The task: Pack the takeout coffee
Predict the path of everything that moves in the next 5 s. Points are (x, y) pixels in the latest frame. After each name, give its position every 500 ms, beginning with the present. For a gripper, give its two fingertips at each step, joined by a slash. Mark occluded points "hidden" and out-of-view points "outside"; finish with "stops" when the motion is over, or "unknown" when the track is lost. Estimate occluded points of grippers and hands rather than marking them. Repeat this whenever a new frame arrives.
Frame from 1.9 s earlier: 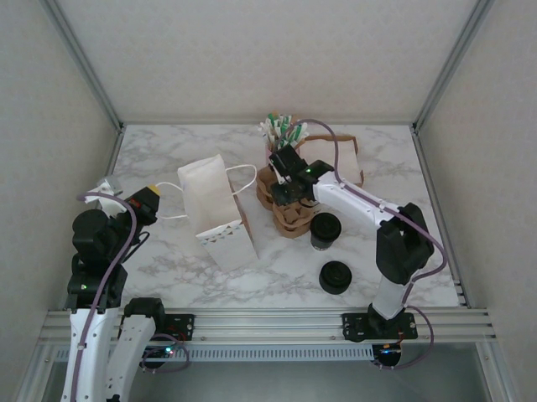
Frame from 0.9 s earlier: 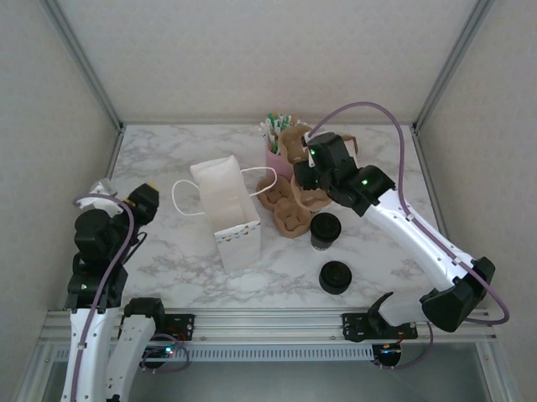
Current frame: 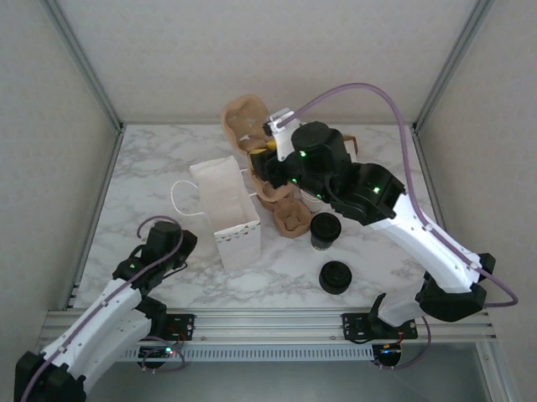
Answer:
white paper bag with handles: (227, 213) (238, 215) (262, 216) (251, 215) stops
brown pulp cup carrier: (258, 148) (241, 157) (252, 162) (262, 163) (258, 164) (254, 165) (251, 166) (246, 169) (247, 174) (250, 183) (252, 190)
robot's left gripper: (184, 242)/(187, 236) (218, 253)/(225, 247) (253, 245)/(258, 242) (222, 235)/(232, 231) (174, 211)/(201, 208) (165, 169)/(189, 168) (207, 170)/(221, 170) (208, 172)/(222, 173) (206, 173)/(219, 174) (204, 173)/(215, 174) (203, 172)/(212, 173)
robot's right gripper: (253, 155)/(265, 147) (236, 165)/(248, 157) (250, 171)/(262, 161) (259, 171)/(271, 162) (255, 168)/(266, 159) (249, 173)/(261, 164) (247, 174)/(259, 166) (243, 173)/(255, 165) (242, 181)/(253, 173) (248, 188)/(257, 181) (251, 196)/(260, 188)

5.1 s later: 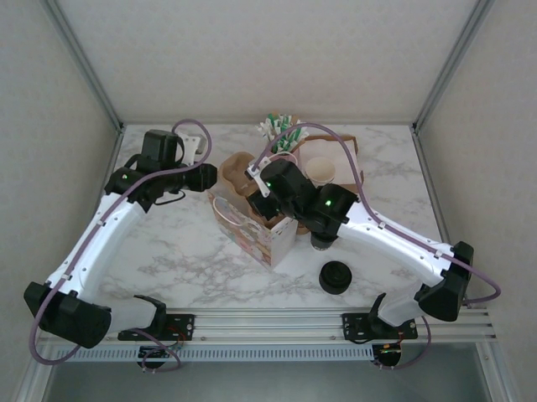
brown pulp cup carrier: (253, 192) (251, 197) (251, 201) (253, 205) (253, 209) (254, 214) (255, 217) (253, 219) (253, 222) (253, 224) (251, 227)
robot's left gripper: (201, 171)/(211, 172) (199, 170)/(210, 171) (188, 166)/(200, 166) (188, 166)/(202, 166) stops
robot's right gripper: (252, 198)/(261, 191) (250, 202)/(258, 194) (250, 205)/(259, 197) (251, 209)/(259, 202) (250, 210)/(258, 203) (253, 214)/(261, 207) (253, 220)/(260, 213) (251, 225)/(257, 219) (251, 230)/(257, 223) (250, 232)/(256, 226) (248, 239)/(255, 233)

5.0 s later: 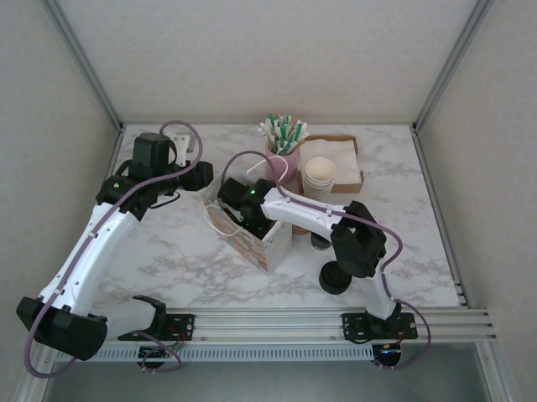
robot's right gripper: (248, 239)/(255, 233) (249, 243)/(256, 237) (247, 243)/(255, 237) (239, 233)/(255, 222) (234, 218)/(253, 206) (228, 203)/(249, 191) (240, 178)/(263, 166) (307, 188)/(336, 183) (318, 224)/(347, 221) (312, 228)/(339, 224) (312, 231)/(337, 226)

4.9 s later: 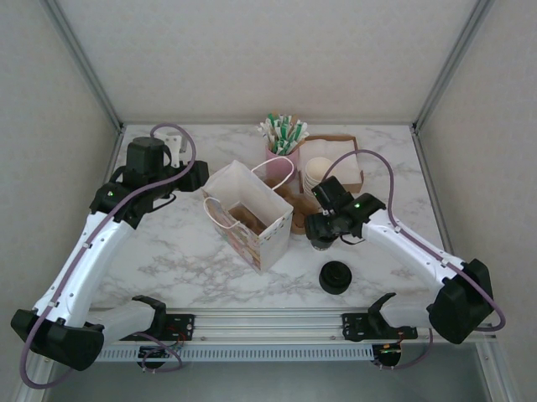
black lidded coffee cup: (325, 231) (325, 231) (324, 230) (329, 218) (329, 195) (292, 185) (255, 186) (242, 193) (241, 200) (239, 208) (239, 211)
robot's left gripper: (181, 166)/(200, 165) (181, 166)/(200, 165) (181, 166)/(200, 166) (181, 166)/(200, 166) (179, 167)/(199, 166) (178, 165)/(198, 164) (178, 165)/(198, 164) (171, 164)/(191, 162) stops
robot's right gripper: (312, 230)/(337, 226) (312, 231)/(337, 226) (313, 230)/(336, 225) (318, 225)/(340, 221) (330, 202)/(353, 197) (290, 190)/(312, 176) (250, 195)/(269, 177) (236, 200)/(253, 183) (236, 204)/(252, 189) (234, 214)/(249, 199) (235, 220)/(249, 205)

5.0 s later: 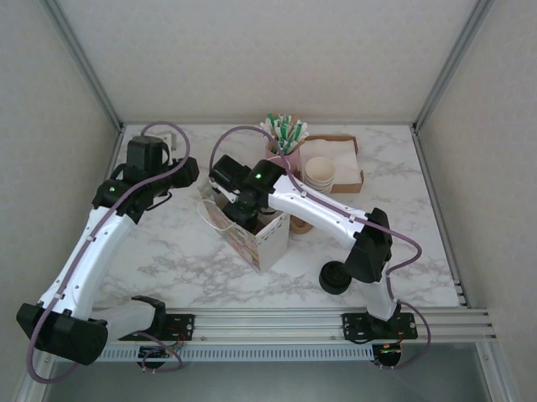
black lidded coffee cup: (239, 211) (239, 213) (240, 213) (239, 212) (240, 214) (243, 217) stops

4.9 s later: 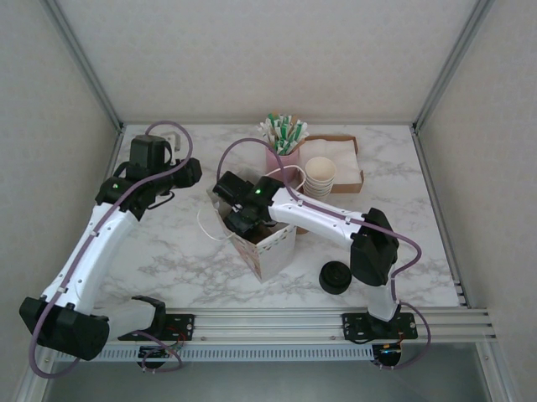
robot's right gripper: (236, 229)/(255, 212) (235, 230)/(257, 211) (233, 225)/(258, 205) (232, 219)/(259, 199) (233, 211)/(261, 191) (238, 199)/(267, 179) (256, 174)/(290, 156) (297, 130)/(332, 126) (291, 129)/(315, 128) (287, 134)/(303, 133) (290, 133)/(298, 132)

